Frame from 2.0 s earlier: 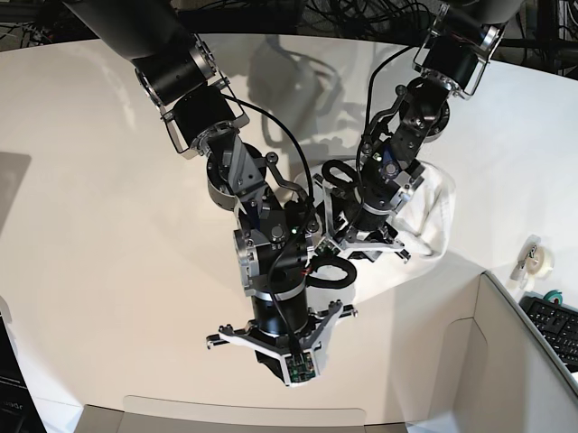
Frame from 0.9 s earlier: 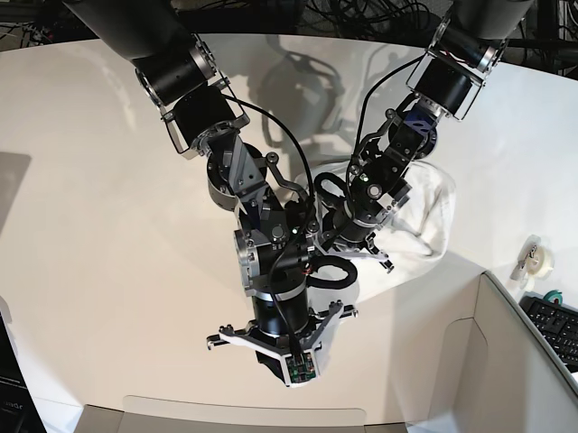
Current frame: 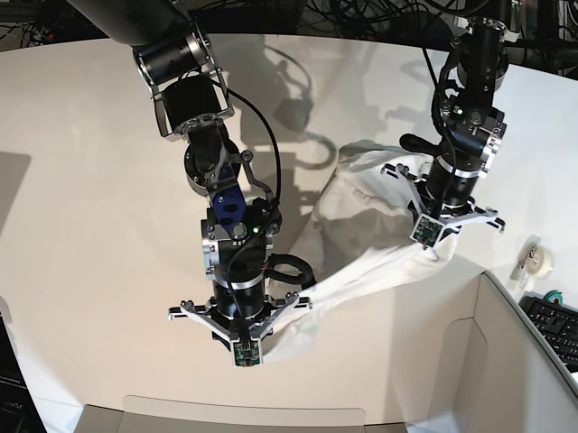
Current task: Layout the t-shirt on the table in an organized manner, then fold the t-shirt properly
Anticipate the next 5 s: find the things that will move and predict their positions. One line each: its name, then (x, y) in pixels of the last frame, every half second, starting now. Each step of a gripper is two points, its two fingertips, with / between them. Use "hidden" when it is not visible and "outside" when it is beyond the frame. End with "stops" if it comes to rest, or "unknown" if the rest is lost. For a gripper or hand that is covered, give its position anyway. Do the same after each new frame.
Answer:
white printed t-shirt: (363, 244) (388, 278) (432, 330) (451, 359) (438, 327) (442, 315) (450, 339) (427, 315) (370, 335) (387, 353) (432, 349)
robot's left gripper: (420, 237)/(419, 237) (477, 274)/(476, 274) outside outside outside outside outside outside (436, 274)/(435, 273) (448, 321)/(447, 321) outside
robot's right gripper: (241, 346)/(240, 346) (271, 385)/(269, 385) outside outside outside outside outside outside outside outside outside

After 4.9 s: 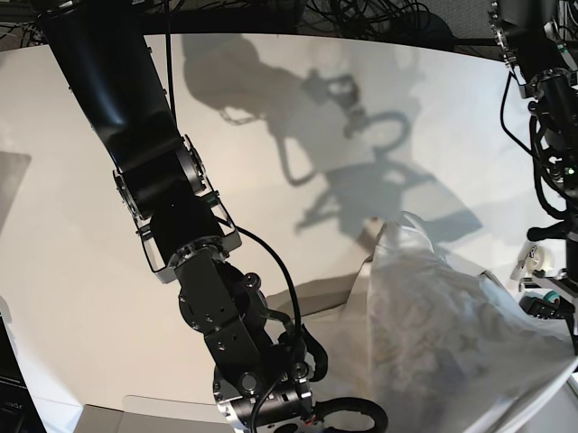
white printed t-shirt: (429, 347) (445, 356) (457, 348) (452, 343) (448, 337) (430, 313) (364, 294) (299, 258) (271, 233) (256, 230) (242, 227)
robot's left gripper: (573, 343)/(571, 343) outside outside outside outside outside (399, 262)/(398, 262) (222, 140)/(221, 139) (191, 93)/(190, 92) (190, 92)/(189, 91) (194, 88)/(193, 87)
robot's right gripper: outside outside outside outside outside outside (217, 398)/(215, 398) (126, 322)/(124, 322) (125, 309)/(124, 309) (102, 309)/(101, 310) (61, 255)/(60, 256)

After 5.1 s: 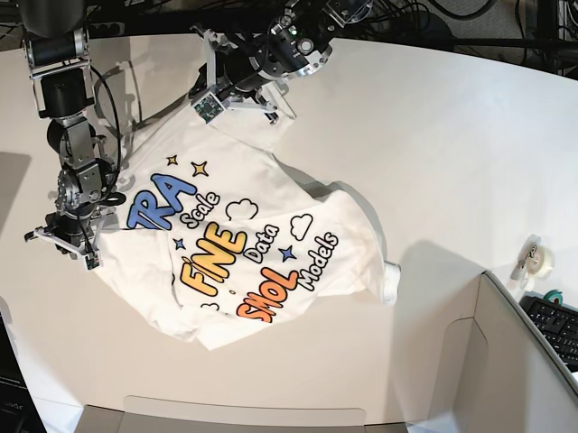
white printed t-shirt: (239, 226) (234, 226) (202, 226) (183, 226) (182, 226) (182, 226) (182, 226) (180, 222) stops
robot's left gripper: (196, 86)/(195, 85) (199, 82)/(198, 81) (208, 88)/(194, 71) (215, 98)/(201, 79) (226, 90)/(213, 71) (246, 125)/(236, 112) (330, 233)/(310, 219) (365, 288)/(344, 284) (367, 271)/(348, 271) (347, 284)/(327, 285) (355, 280)/(335, 281)
robot's right gripper: (59, 246)/(58, 246) (75, 243)/(53, 250) (30, 277)/(6, 276) (26, 277)/(2, 275) (33, 266)/outside (96, 240)/(45, 238) (122, 168)/(122, 168) (121, 124)/(121, 124) stops

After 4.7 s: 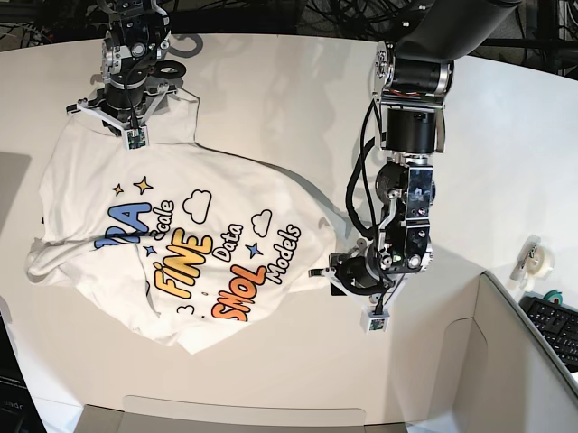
white printed t-shirt: (179, 221) (179, 221) (182, 222) (187, 220) (193, 208) (198, 200) (204, 198) (204, 198) (204, 198) (203, 196) (197, 190)
robot's left gripper: (347, 284)/(327, 285) (352, 268)/(333, 269) (354, 291)/(353, 291) (372, 202)/(372, 202) (367, 155)/(367, 155) (383, 139)/(364, 137) (397, 137)/(376, 130) (409, 128)/(391, 118) (463, 157)/(446, 151) (386, 211)/(380, 208) (343, 214)/(339, 212)
robot's right gripper: (120, 122)/(120, 122) (120, 122)/(120, 122) (117, 125)/(117, 125) (105, 130)/(105, 130) (83, 131)/(82, 131) (79, 136)/(64, 141) (77, 143)/(60, 148) (114, 155)/(96, 157) (133, 154)/(115, 156) (133, 139)/(132, 139) (122, 118)/(122, 118)

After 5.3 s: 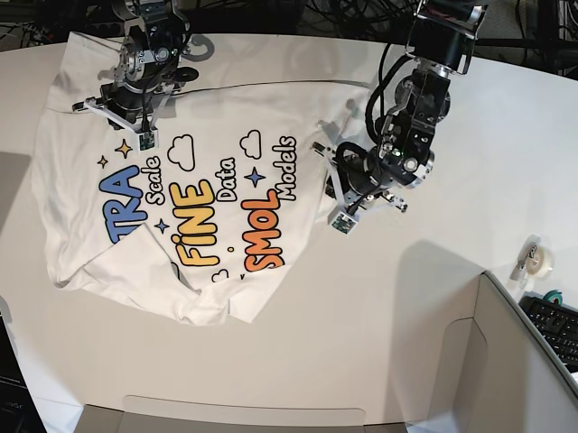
white printed t-shirt: (191, 183) (197, 182) (203, 182) (204, 181) (202, 181) (197, 179) (192, 177) (191, 177) (191, 177) (190, 176) (177, 166)
robot's left gripper: (335, 194)/(330, 191) (383, 205)/(378, 204) (431, 203)/(426, 202) (416, 255)/(400, 252) (397, 263)/(383, 262) (354, 249)/(340, 246) (316, 234)/(302, 230) (258, 203)/(243, 195) (315, 259)/(289, 256) (305, 249)/(284, 251) (232, 228)/(229, 227)
robot's right gripper: (118, 115)/(118, 115) (118, 114)/(117, 114) (113, 114)/(112, 114) (104, 164)/(103, 164) (126, 152)/(125, 152) (121, 150)/(120, 150) stops

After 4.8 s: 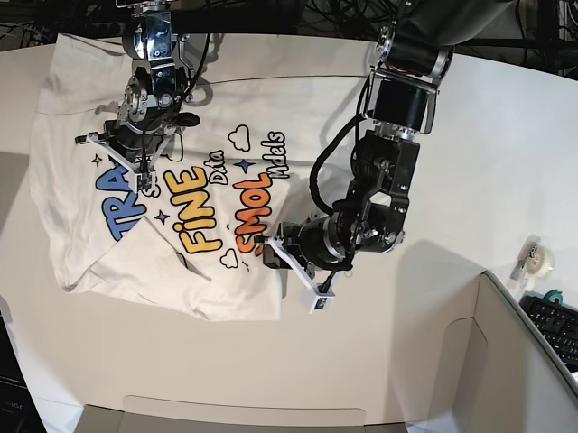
white printed t-shirt: (188, 175) (164, 156) (163, 154) stops
robot's left gripper: (269, 252)/(266, 252) (164, 133)/(162, 131) (174, 107)/(168, 99) (197, 85)/(189, 76) (235, 148)/(226, 144) (215, 202)/(199, 199) (194, 185)/(188, 183) (131, 133)/(125, 129) (195, 189)/(174, 179) (261, 213)/(244, 215) (257, 181)/(242, 187)
robot's right gripper: (121, 148)/(121, 148) (120, 153)/(120, 153) (117, 154)/(117, 154) (88, 161)/(87, 161) (63, 121)/(60, 120) (67, 121)/(64, 120) (70, 120)/(67, 120) stops

